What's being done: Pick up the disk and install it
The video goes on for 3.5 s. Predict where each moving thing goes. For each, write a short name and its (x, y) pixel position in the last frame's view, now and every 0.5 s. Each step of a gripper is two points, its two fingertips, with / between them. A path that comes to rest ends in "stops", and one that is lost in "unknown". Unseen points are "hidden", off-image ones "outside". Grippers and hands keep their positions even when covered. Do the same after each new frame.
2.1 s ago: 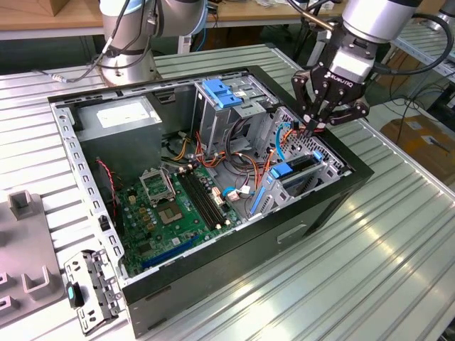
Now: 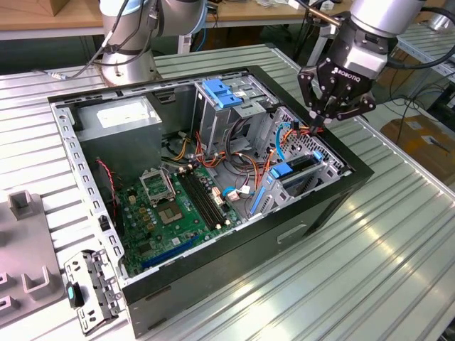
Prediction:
gripper: (314, 128)/(314, 128) (315, 128)/(315, 128) (315, 128)/(315, 128) (315, 128)/(316, 128) (316, 128)/(316, 128) (317, 127)/(317, 127) (322, 124)/(322, 124) (322, 122)/(323, 122)

